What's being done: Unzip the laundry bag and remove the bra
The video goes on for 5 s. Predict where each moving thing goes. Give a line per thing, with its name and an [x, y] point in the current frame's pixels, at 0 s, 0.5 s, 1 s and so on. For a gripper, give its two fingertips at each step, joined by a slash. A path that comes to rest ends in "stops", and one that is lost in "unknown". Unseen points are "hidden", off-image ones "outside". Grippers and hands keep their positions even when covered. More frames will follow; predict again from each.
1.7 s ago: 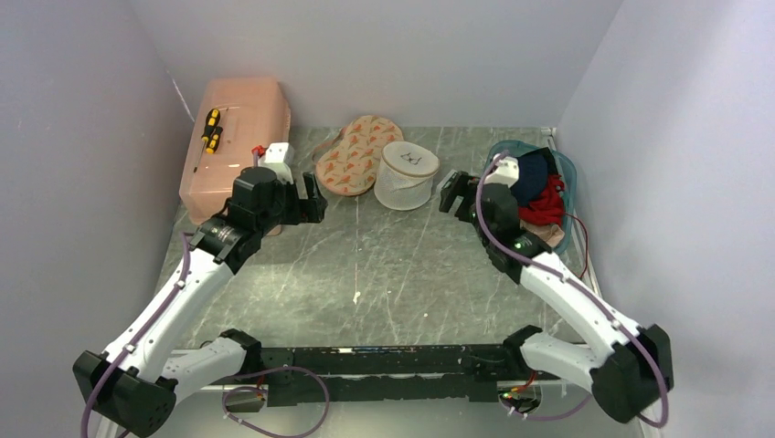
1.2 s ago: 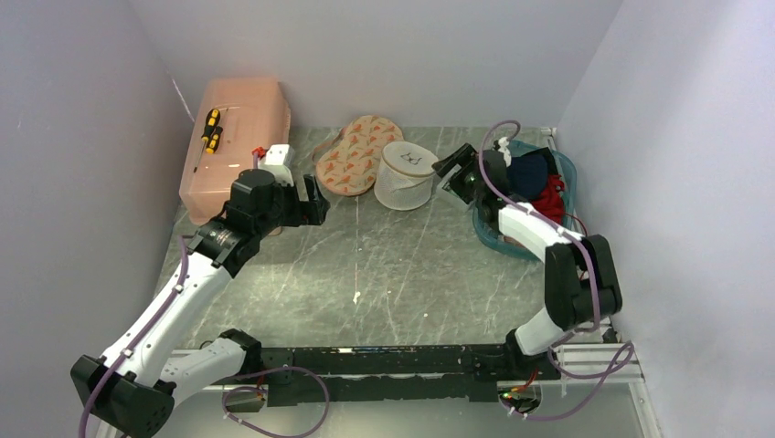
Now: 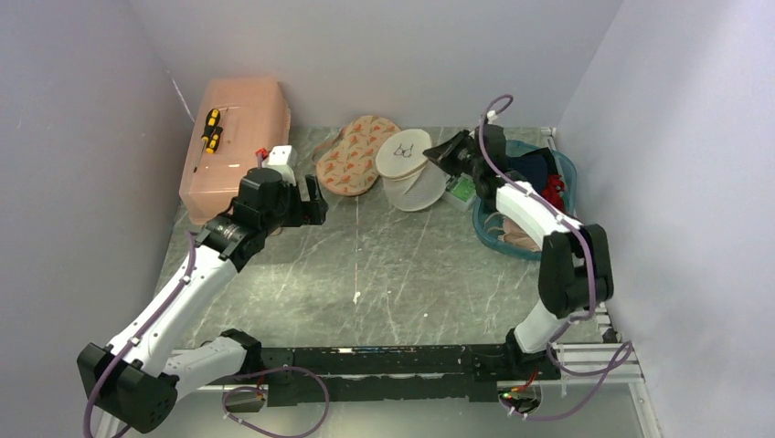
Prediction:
white mesh laundry bag: [411, 169] [405, 227] [411, 281] [414, 291] [410, 295] [405, 296] [390, 242] [387, 222] [386, 225] [390, 222] [414, 236]
robot's left gripper: [293, 205]/[326, 205] [312, 207]/[341, 211] [364, 224]/[376, 240] [389, 246]/[394, 259] [406, 255]/[406, 268] [406, 270]/[406, 270] [380, 214]/[381, 214] [371, 205]/[371, 204] [367, 206]/[367, 206] [371, 205]/[371, 205] [343, 211]/[367, 207]
robot's right gripper: [426, 153]/[426, 154] [429, 205]/[429, 205] [426, 269]/[426, 269] [427, 276]/[427, 275] [427, 280]/[427, 279] [422, 275]/[432, 267] [442, 235]/[460, 231] [424, 239]/[432, 247] [410, 235]/[416, 244] [407, 234]/[409, 239] [418, 237]/[418, 237]

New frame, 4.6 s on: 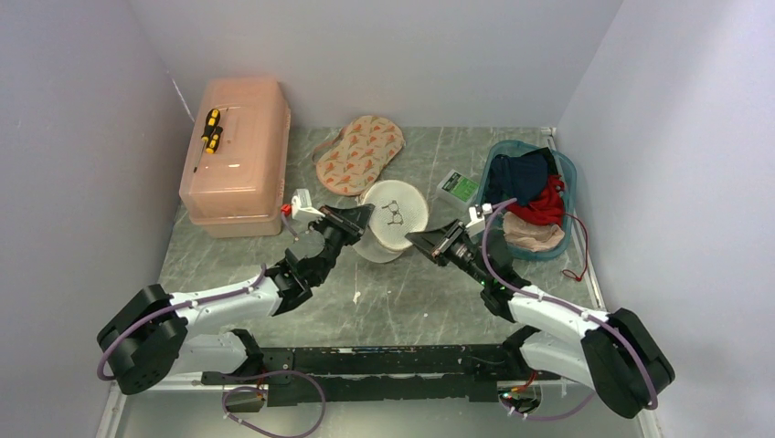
white mesh laundry bag: [391, 221] [422, 242] [414, 259] [402, 265] [399, 267] [393, 269] [387, 270] [378, 248] [361, 228] [351, 231] [353, 234]
robot's left gripper: [371, 205]/[372, 205] [336, 202]/[361, 206] [374, 242]/[381, 253] [367, 260]/[374, 270] [353, 250]/[362, 259] [361, 260]/[365, 265] [367, 272]/[368, 272] [370, 251]/[370, 251] [357, 221]/[357, 221] [346, 229]/[346, 229] [352, 229]/[352, 229]
robot's right gripper: [407, 235]/[407, 236] [423, 242]/[424, 242] [425, 267]/[425, 267] [417, 273]/[417, 272] [417, 275]/[417, 275] [415, 275]/[415, 275] [411, 273]/[411, 273] [412, 258]/[427, 243] [429, 230]/[458, 229] [413, 251]/[435, 247] [386, 261]/[400, 254]

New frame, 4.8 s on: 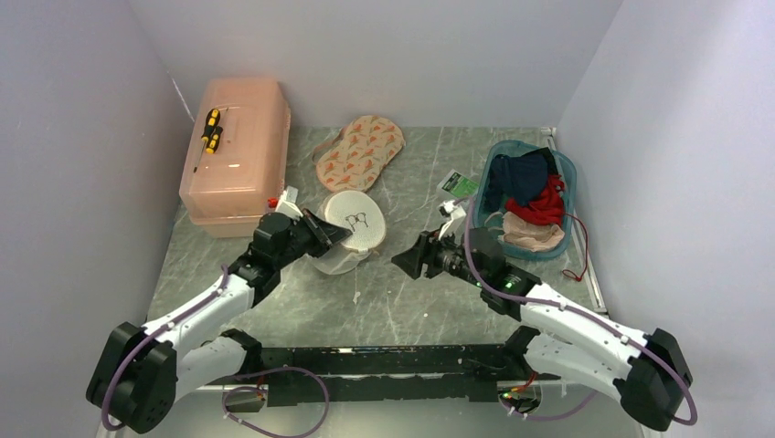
white mesh laundry bag: [348, 232] [361, 236] [363, 237] [363, 237] [363, 237] [373, 234] [391, 228] [406, 235] stops
robot's left gripper: [350, 232]/[350, 232] [356, 233]/[356, 233] [358, 234]/[358, 234] [358, 234]/[358, 234] [358, 234]/[358, 234] [359, 236]/[359, 236] [374, 227]/[374, 227] [376, 224]/[390, 210] [380, 244]/[402, 232] [386, 253]/[403, 244] [395, 251]/[404, 246]
robot's right gripper: [392, 258]/[407, 252] [382, 263]/[394, 256] [378, 259]/[388, 254] [379, 256]/[384, 254] [381, 255]/[382, 255] [393, 253]/[393, 253] [416, 251]/[417, 251] [420, 274]/[420, 274] [418, 268]/[419, 268] stops

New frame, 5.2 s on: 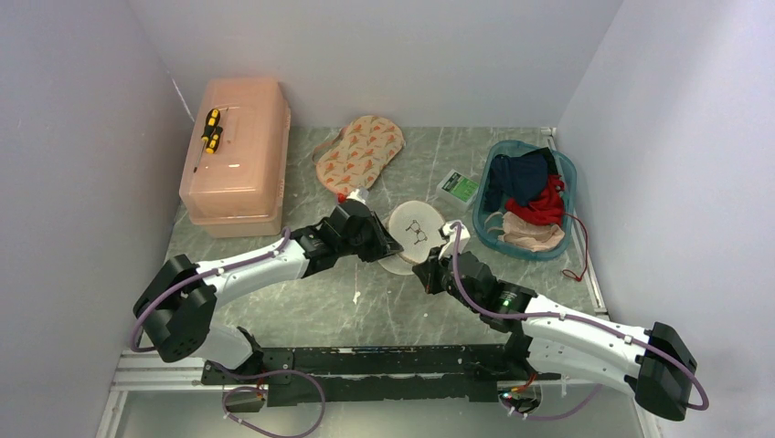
robot's left gripper: [398, 249]/[401, 248] [398, 247]/[399, 247] [391, 240]/[391, 240] [399, 208]/[400, 208] [380, 225]/[401, 221] [378, 253]/[396, 243] [392, 254]/[403, 247] [399, 249]/[399, 249] [396, 246]/[396, 246] [398, 233]/[398, 233] [399, 219]/[399, 219]
robot's right gripper: [415, 267]/[416, 266] [422, 268]/[423, 268] [435, 260]/[436, 260] [413, 261]/[413, 261] [411, 268]/[411, 268] [409, 268]/[410, 268] [409, 267]/[409, 267] [410, 266]/[411, 266] [433, 265]/[433, 265] [430, 260]/[430, 260] [411, 262]/[412, 262]

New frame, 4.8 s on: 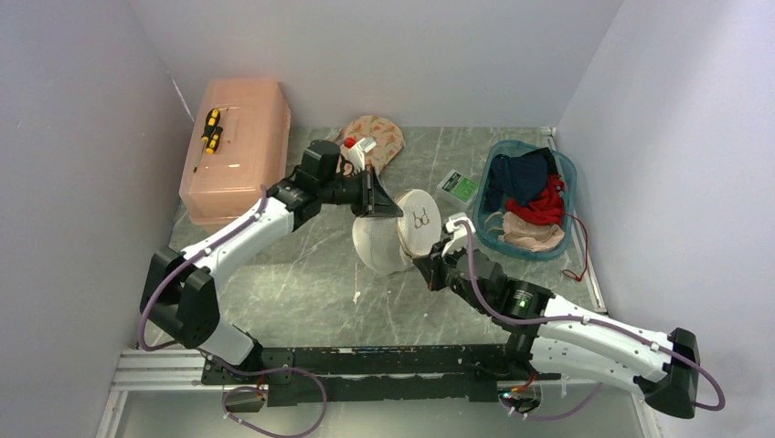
robot's left gripper: [401, 213]/[401, 213] [385, 238]/[394, 229] [375, 253]/[393, 240] [383, 269]/[400, 254] [393, 260]/[400, 254] [395, 255]/[395, 255] [392, 252]/[392, 252] [397, 224]/[399, 223] [377, 235]/[392, 226] [362, 261]/[383, 247] [379, 267]/[397, 250]

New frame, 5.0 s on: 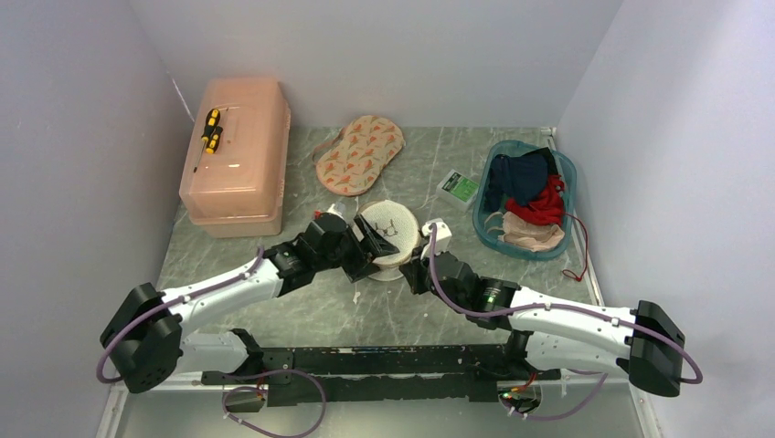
white mesh laundry bag: [389, 240] [387, 240] [387, 240] [391, 240] [398, 240] [406, 240] [412, 241] [403, 240] stops
robot's left gripper: [379, 267]/[397, 250] [384, 271]/[401, 250] [383, 270]/[391, 253] [391, 256]/[393, 252] [386, 252]/[386, 252] [403, 225]/[403, 225] [394, 248]/[401, 243] [364, 242]/[380, 230] [380, 281]/[398, 260] [389, 266]/[400, 250] [388, 250]/[389, 250]
robot's right gripper: [402, 266]/[402, 266] [399, 264]/[400, 264] [400, 266]/[400, 265] [400, 264]/[400, 264] [419, 262]/[420, 262] [428, 258]/[429, 257] [419, 273]/[419, 272] [409, 265]/[410, 265] stops

